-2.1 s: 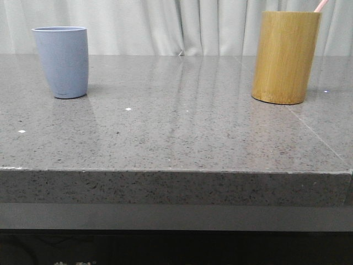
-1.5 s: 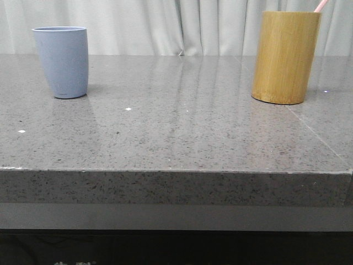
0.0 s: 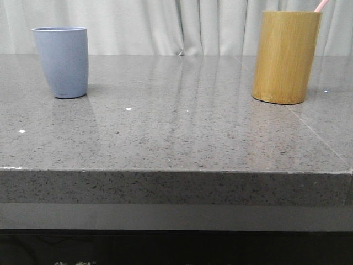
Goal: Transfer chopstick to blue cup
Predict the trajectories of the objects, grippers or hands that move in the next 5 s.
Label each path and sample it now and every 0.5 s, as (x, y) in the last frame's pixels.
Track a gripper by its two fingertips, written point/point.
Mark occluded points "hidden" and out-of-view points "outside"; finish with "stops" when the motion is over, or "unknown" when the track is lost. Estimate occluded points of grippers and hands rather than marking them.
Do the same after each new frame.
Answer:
blue cup: (64, 62) (64, 62) (64, 62) (64, 62) (64, 62) (72, 56) (122, 29) (185, 40) (197, 61) (196, 63) (194, 63)
black gripper: outside outside outside (3, 3)/(45, 3) (28, 36)/(62, 36) (45, 37)/(54, 36) (95, 7)/(102, 6) (159, 19)/(168, 18) (172, 44)/(181, 42) (172, 46)/(186, 45) outside

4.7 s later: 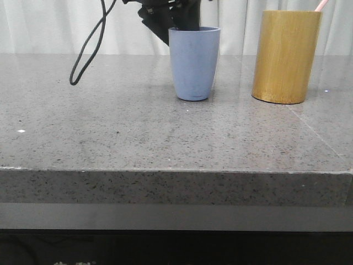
pink chopstick: (302, 35) (302, 35) (302, 35) (302, 35) (302, 35) (301, 31) hidden (206, 2) (197, 16) (208, 30) (211, 33)

